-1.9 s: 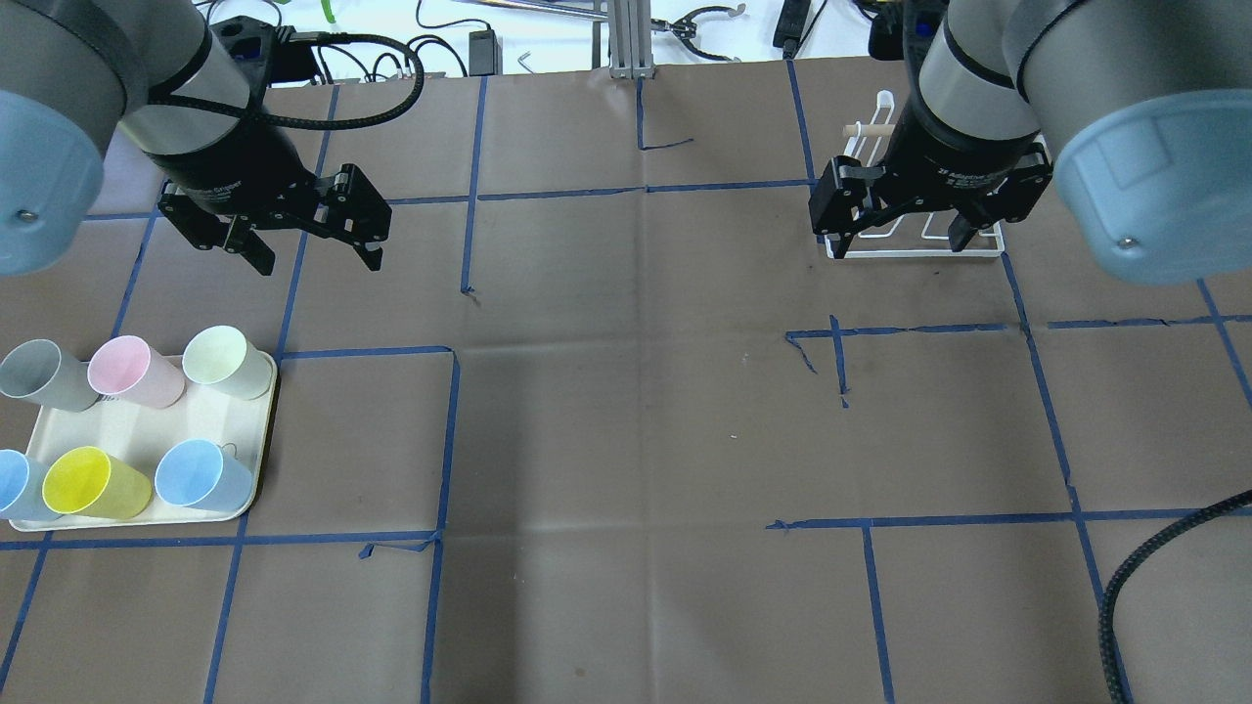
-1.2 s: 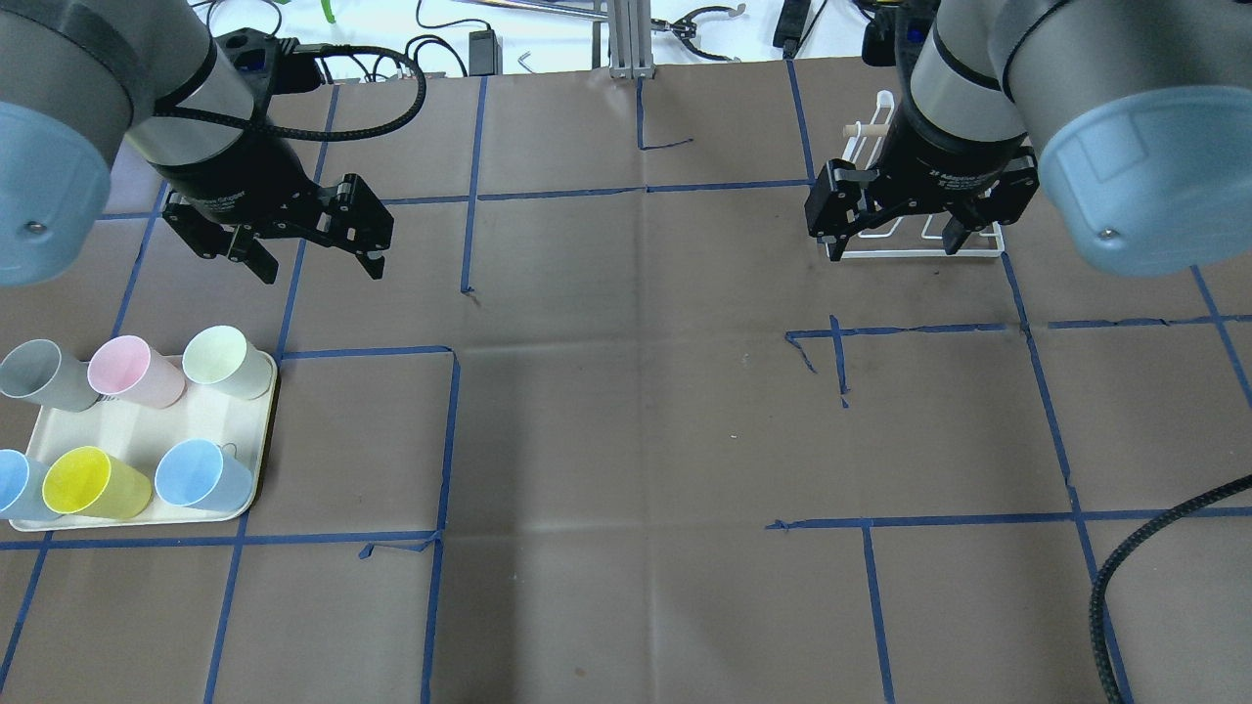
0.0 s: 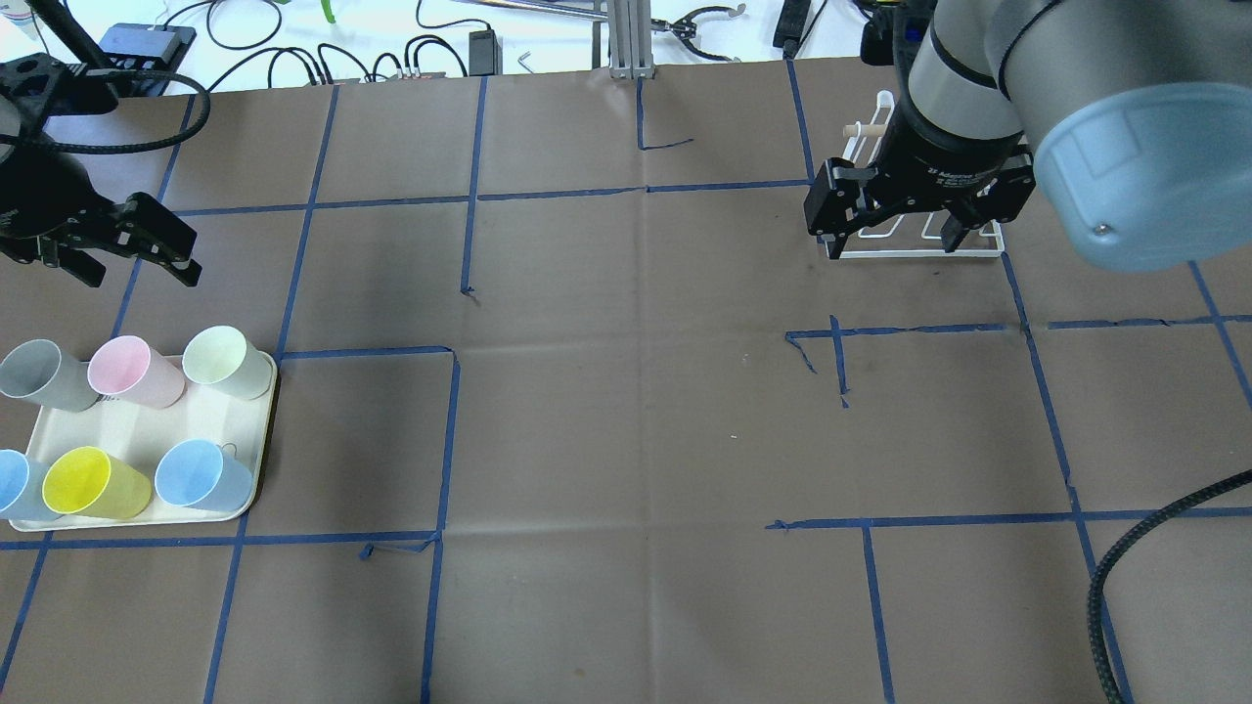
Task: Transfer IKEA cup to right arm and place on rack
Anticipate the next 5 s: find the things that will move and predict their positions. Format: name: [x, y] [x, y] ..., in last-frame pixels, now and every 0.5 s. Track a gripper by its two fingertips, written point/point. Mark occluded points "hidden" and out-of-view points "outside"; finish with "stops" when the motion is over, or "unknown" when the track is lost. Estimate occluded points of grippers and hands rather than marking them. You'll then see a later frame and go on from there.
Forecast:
white cup: [227, 362] [227, 362] [227, 362] [227, 362] [227, 362] [225, 362] [217, 365] [202, 312] [190, 234] [209, 143] [302, 63]
robot's left gripper: [106, 280]/[196, 278] [136, 309]/[218, 308] [178, 334]/[253, 333] [199, 352]/[268, 349] [191, 369]/[259, 363] [206, 367]/[257, 363] [233, 357]/[235, 357] [216, 306]/[218, 306] [169, 216]/[171, 216] [216, 134]/[218, 134] [301, 38]/[303, 38]
robot's right gripper: [835, 252]/[939, 247] [833, 255]/[936, 250] [833, 255]/[936, 249] [832, 255]/[935, 250] [818, 215]/[916, 212] [750, 181]/[838, 185] [677, 154]/[753, 178] [657, 119]/[720, 175] [661, 131]/[699, 203] [674, 116]/[694, 195] [680, 114]/[690, 191]

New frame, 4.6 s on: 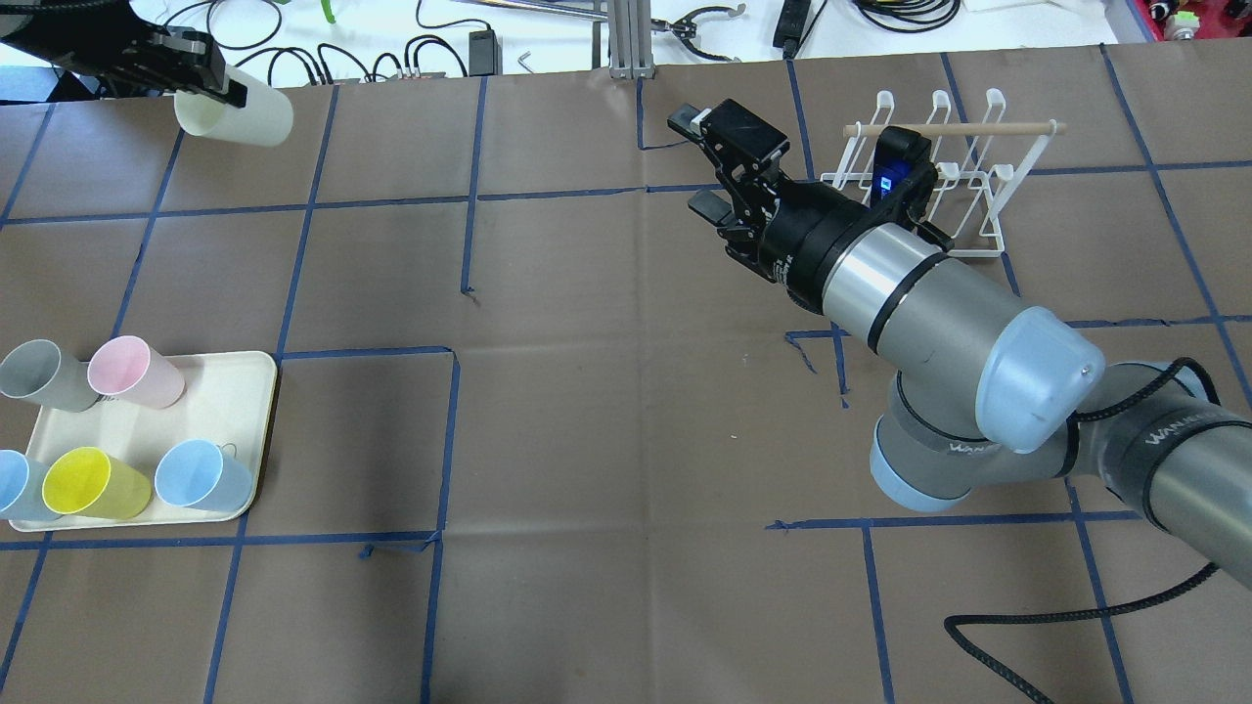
white cup: [235, 110] [329, 44] [441, 64] [520, 99] [584, 135] [599, 153] [605, 161] stops
robot's left gripper: [239, 99]/[241, 99] [328, 34]/[330, 34] [440, 83]/[441, 84] [532, 130]/[533, 131] [587, 166]/[588, 167] [599, 185]/[600, 186] stops
robot's right gripper: [677, 115]/[694, 193] [680, 115]/[690, 193] [681, 118]/[690, 197] [690, 119]/[686, 204] [675, 142]/[674, 226] [664, 137]/[666, 220] [661, 141]/[664, 221] [647, 126]/[652, 208] [629, 117]/[636, 201] [619, 119]/[627, 201] [617, 115]/[626, 197]

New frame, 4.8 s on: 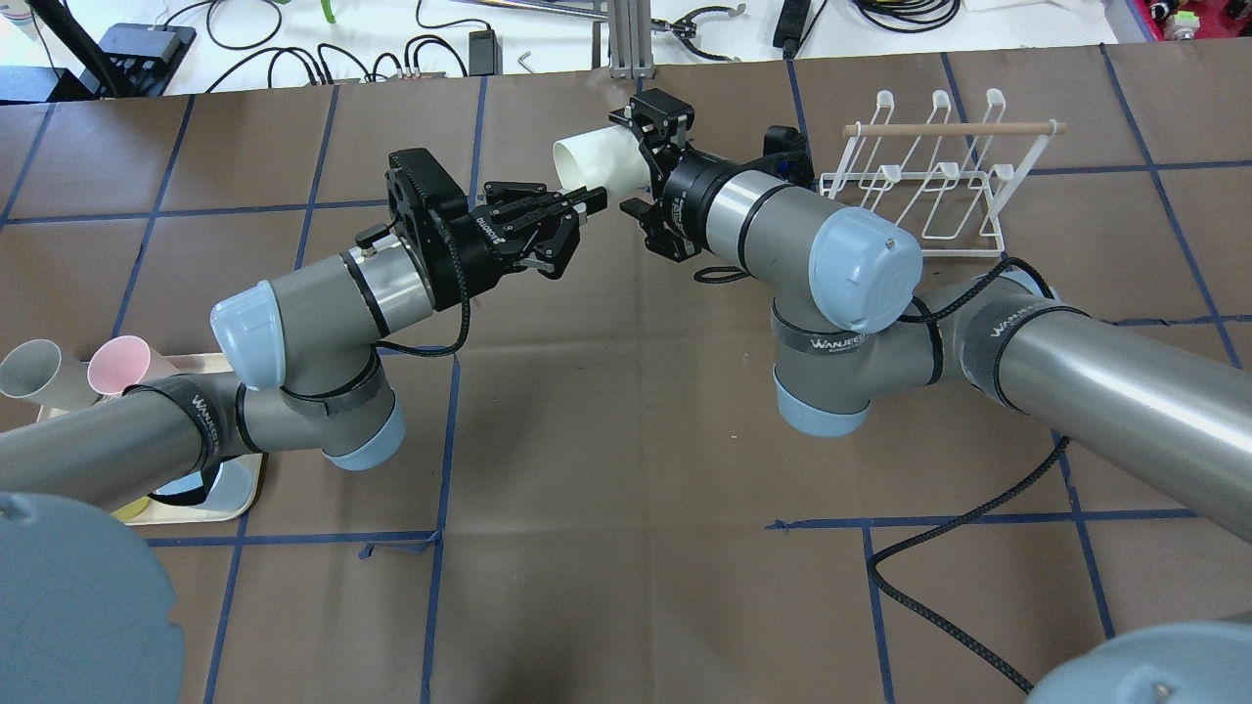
white cup: [606, 162] [606, 162] [604, 162] [603, 162] [605, 161] [632, 146] [660, 131] [737, 76] [821, 31] [893, 13] [912, 40]
robot's left gripper: [604, 192]/[605, 193] [604, 191]/[605, 192] [604, 191]/[605, 193] [602, 187]/[604, 189] [584, 170]/[609, 192] [503, 144]/[548, 179] [412, 102]/[466, 121] [335, 53]/[408, 49] [320, 128]/[403, 120] [269, 213]/[364, 204] [173, 289]/[268, 278]
robot's right gripper: [618, 118]/[627, 200] [612, 113]/[621, 195] [612, 123]/[619, 183] [609, 123]/[616, 182] [609, 121]/[616, 180] [610, 120]/[617, 179] [667, 85]/[676, 142] [736, 13]/[770, 54] outside outside [888, 14]/[944, 7]

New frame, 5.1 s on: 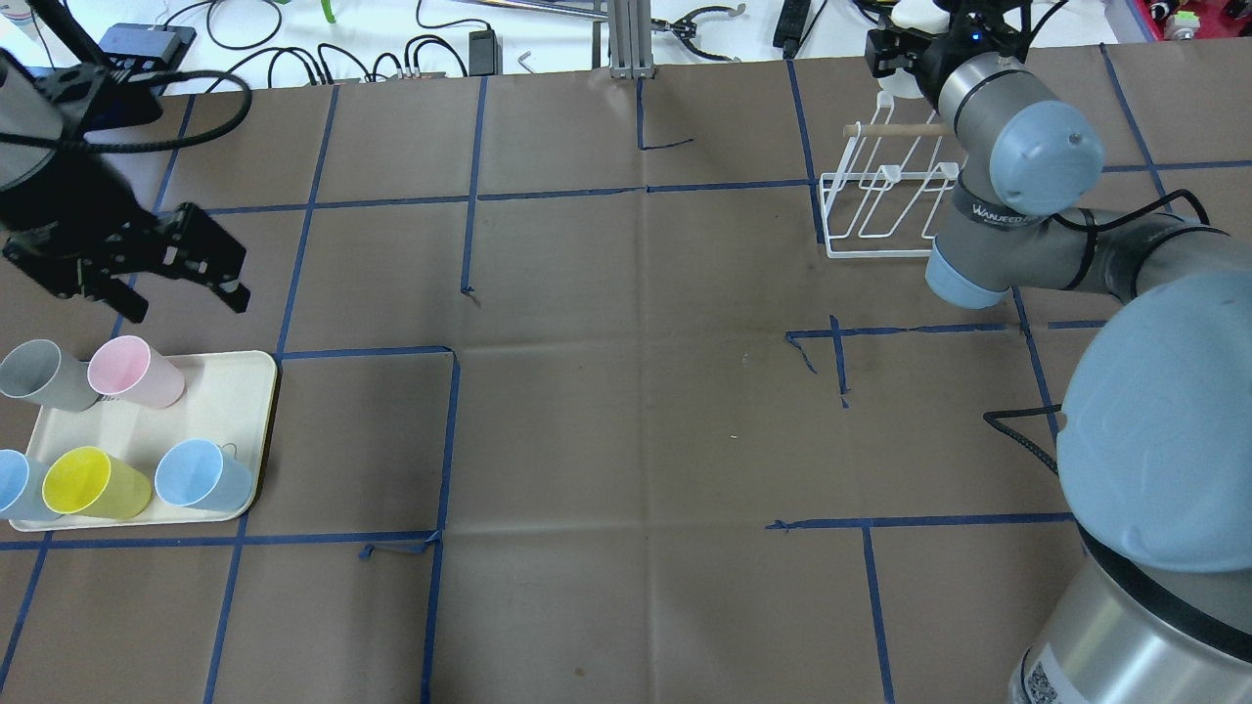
white cup: [912, 47] [900, 59] [889, 71] [879, 99] [874, 121] [874, 121] [874, 121] hidden [874, 121] stops
light blue cup: [203, 477] [203, 477] [203, 477] [203, 477] [203, 477] [202, 477] [193, 477] [155, 406] [97, 269] [171, 133] [298, 21]
robot's left gripper: [149, 314]/[244, 304] [101, 412]/[192, 404] [142, 432]/[226, 425] [182, 456]/[258, 452] [188, 461]/[262, 459] [173, 477]/[241, 473] [209, 469]/[220, 468] [178, 404]/[180, 404] [100, 257]/[102, 257] [166, 116]/[168, 116] [301, 11]/[302, 11]
robot's right gripper: [885, 22]/[941, 16] [877, 34]/[931, 27] [863, 43]/[916, 36] [856, 60]/[915, 52] [856, 45]/[931, 35] [836, 1]/outside [777, 4]/[859, 8] [723, 49]/[785, 94] [723, 66]/[748, 141] [727, 53]/[729, 141] [729, 56]/[729, 143]

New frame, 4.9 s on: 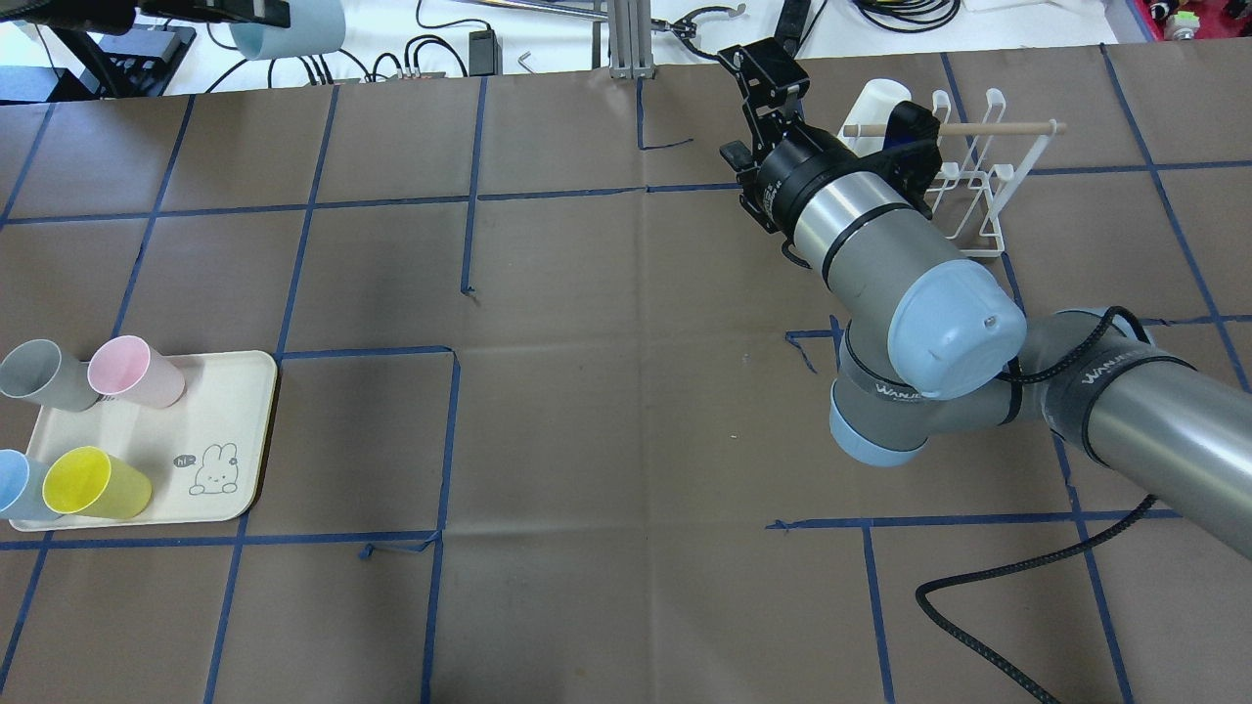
light blue cup: [286, 22] [395, 24] [470, 71] [544, 119] [589, 148] stops
robot's left gripper: [285, 16]/[286, 16] [396, 28]/[397, 29] [493, 110]/[494, 111] [567, 158]/[568, 159] [587, 182]/[588, 184] stops
robot's right gripper: [729, 56]/[729, 143] [728, 57]/[728, 144] [711, 65]/[713, 151] [662, 86]/[665, 173] [642, 110]/[644, 196] [626, 118]/[625, 203] [613, 105]/[613, 191] [604, 97]/[604, 183] [600, 96]/[601, 182] [597, 100]/[598, 174] [595, 103]/[596, 166]

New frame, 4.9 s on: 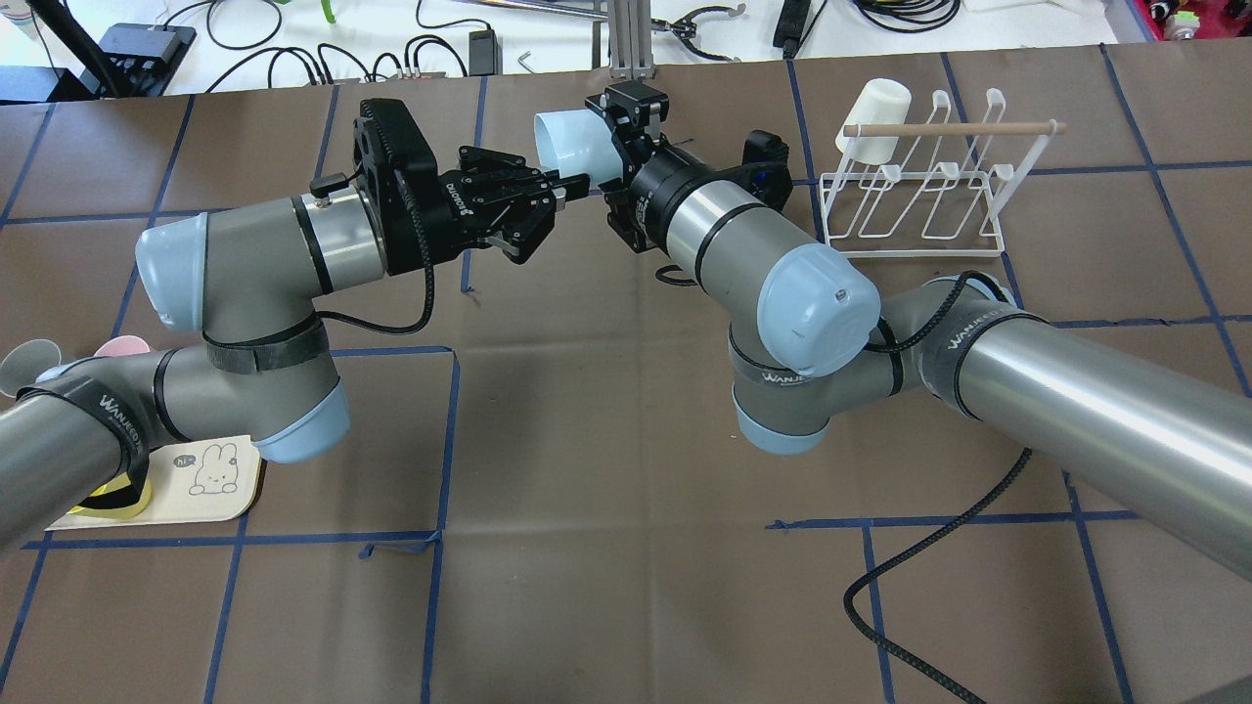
light blue cup: [587, 149] [587, 149] [596, 144] [652, 119] [731, 92] [822, 63] [938, 31] [1005, 11] [1016, 42] [1008, 70] [990, 106]
robot's left gripper: [586, 178]/[589, 182] [565, 158]/[594, 193] [480, 128]/[526, 174] [399, 106]/[455, 128] [326, 96]/[398, 90] [306, 165]/[390, 152] [273, 216]/[367, 204] [279, 224]/[374, 209] stops
robot's right gripper: [595, 103]/[596, 166] [595, 105]/[596, 166] [600, 104]/[600, 164] [664, 71]/[664, 131] [733, 42]/[755, 91] [804, 21]/[846, 51] outside outside [998, 14]/[1048, 18] [989, 43]/[1038, 46] [980, 63]/[1039, 68]

